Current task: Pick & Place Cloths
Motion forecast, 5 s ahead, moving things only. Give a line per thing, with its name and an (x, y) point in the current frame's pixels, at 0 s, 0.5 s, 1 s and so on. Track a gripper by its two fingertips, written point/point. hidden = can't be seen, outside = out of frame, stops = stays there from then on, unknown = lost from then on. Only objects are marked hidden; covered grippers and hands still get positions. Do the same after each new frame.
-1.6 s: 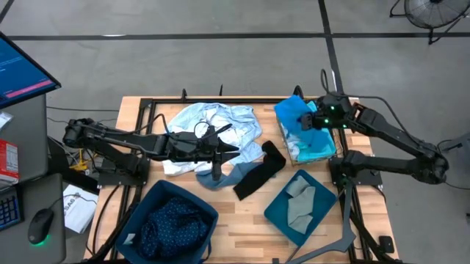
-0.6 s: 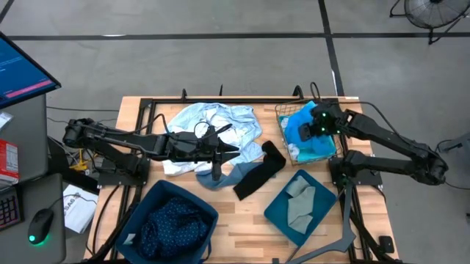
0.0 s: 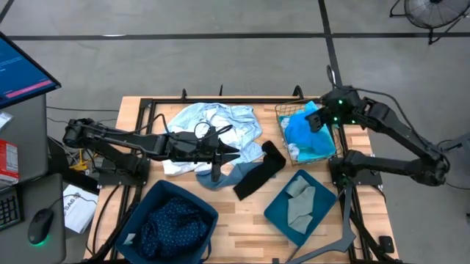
gray-blue sock: (228, 175) (228, 175) (228, 175) (228, 175) (228, 175) (229, 175) (233, 172) (231, 165) (222, 158) stops
robot's left gripper: (239, 151)/(240, 155) (239, 151)/(240, 155) (239, 150)/(240, 153) (235, 151)/(236, 158) (229, 157)/(231, 168) (232, 170)/(234, 180) (232, 176)/(232, 177) (234, 161)/(234, 161) (224, 148)/(224, 148) (223, 151)/(223, 151) (224, 153)/(224, 153)
robot's right gripper: (304, 118)/(310, 114) (307, 142)/(307, 142) (303, 148)/(303, 148) (297, 134)/(298, 134) (291, 130)/(294, 126) (289, 138)/(291, 134) (289, 146)/(290, 141) (273, 150)/(274, 144) (243, 166)/(243, 153) (222, 167)/(227, 146) (221, 154)/(222, 149)

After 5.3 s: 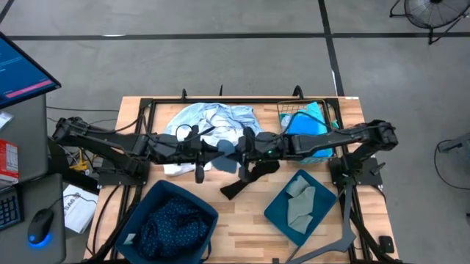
gray-blue sock: (225, 156) (255, 165) (284, 173) (293, 189) (292, 196) (293, 203) stops
black sock: (255, 171) (255, 171) (255, 171) (255, 171) (255, 171) (255, 171) (255, 171) (255, 171) (252, 171) (243, 170) (230, 154)
robot's left gripper: (224, 151)/(224, 152) (222, 147)/(225, 158) (222, 148)/(224, 158) (223, 148)/(225, 158) (223, 148)/(225, 158) (226, 151)/(229, 161) (253, 170)/(256, 181) (248, 176)/(251, 185) (244, 180)/(245, 180) (245, 163)/(245, 163) (236, 148)/(236, 148)
robot's right gripper: (223, 154)/(223, 154) (279, 152)/(279, 152) (306, 167)/(306, 167) (297, 192)/(297, 192) (295, 204)/(296, 197) (298, 214)/(299, 197) (295, 208)/(297, 191) (294, 209)/(297, 192) (293, 206)/(296, 190) (277, 189)/(282, 172) (254, 168)/(259, 151)

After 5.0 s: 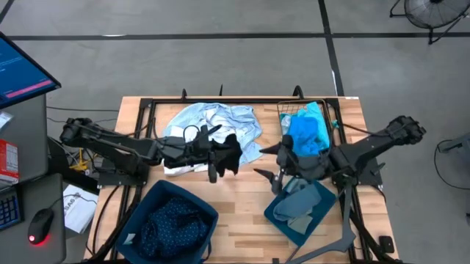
black sock: (230, 154) (233, 158) (232, 155) (236, 154) (239, 152) (252, 153) (282, 157) (305, 176) (309, 184) (300, 198) (294, 210)
robot's left gripper: (236, 148)/(236, 148) (236, 146)/(236, 146) (236, 142)/(237, 142) (244, 139)/(244, 139) (245, 141)/(245, 141) (245, 144)/(246, 147) (244, 150)/(247, 161) stops
robot's right gripper: (254, 168)/(259, 151) (239, 169)/(244, 152) (231, 160)/(237, 144) (230, 157)/(236, 141) (229, 151)/(233, 143) (237, 145)/(237, 145) (275, 150)/(276, 150) (302, 173)/(302, 173) (306, 184)/(306, 184) (298, 205)/(299, 203) (299, 218)/(301, 207)

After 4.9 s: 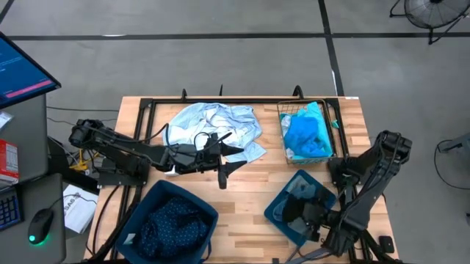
black sock: (294, 209) (296, 212) (296, 214) (301, 218) stops
robot's left gripper: (244, 151)/(247, 161) (244, 151)/(247, 162) (244, 151)/(247, 162) (244, 151)/(247, 162) (244, 151)/(247, 161) (244, 151)/(247, 161) (244, 151)/(247, 161) (234, 142)/(239, 154) (240, 142)/(246, 153) (236, 149)/(242, 157) (245, 149)/(245, 149)
robot's right gripper: (298, 214)/(300, 207) (309, 234)/(308, 217) (292, 213)/(293, 210) (301, 228)/(301, 227) (300, 223)/(300, 223) (291, 214)/(291, 214) (285, 213)/(286, 213) (290, 206)/(290, 200) (285, 205)/(287, 191) (284, 206)/(286, 193) (282, 198)/(285, 184)

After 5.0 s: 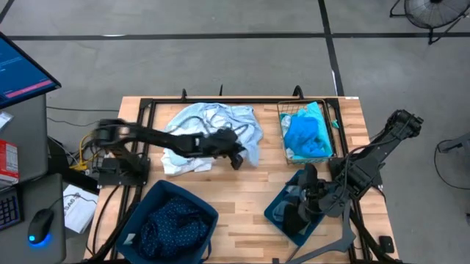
light blue shirt: (217, 132) (218, 146) (218, 155) (218, 153) (215, 150) (235, 134) (250, 145) (256, 148) (256, 153) (253, 156) (250, 160)
robot's left gripper: (245, 149)/(245, 149) (225, 133)/(225, 133) (222, 124)/(222, 124) (221, 127)/(221, 127) (216, 148)/(216, 148) (227, 136)/(227, 136) (237, 138)/(240, 147) (230, 143)/(234, 158) (236, 133)/(242, 147) (257, 151)/(257, 166) (261, 153)/(260, 168)
robot's right gripper: (282, 198)/(285, 184) (262, 165)/(266, 151) (237, 164)/(239, 148) (216, 156)/(220, 136) (214, 130)/(215, 129) (237, 103)/(237, 103) (241, 116)/(241, 116) (255, 117)/(255, 117) (252, 123)/(252, 123) (244, 128)/(244, 128) (231, 134)/(231, 134)

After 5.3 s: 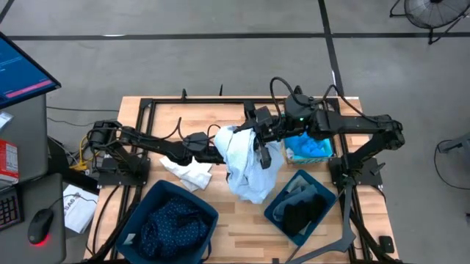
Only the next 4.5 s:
light blue shirt: (248, 161) (247, 160) (238, 165) (218, 177) (189, 198) (171, 214) (171, 222) (174, 226) stops
robot's left gripper: (262, 150)/(261, 164) (259, 156)/(259, 156) (219, 161)/(219, 161) (190, 169)/(190, 169) (157, 185)/(157, 185) (140, 198)/(140, 198) (145, 218)/(145, 218) (146, 222)/(146, 222) (142, 221)/(142, 221) (143, 222)/(143, 222)
robot's right gripper: (224, 139)/(224, 139) (228, 141)/(228, 141) (242, 140)/(242, 140) (225, 154)/(225, 154) (189, 182)/(189, 182) (169, 210)/(167, 208) (181, 227)/(172, 213) (197, 225)/(186, 209) (208, 226)/(195, 207) (218, 218)/(205, 200)

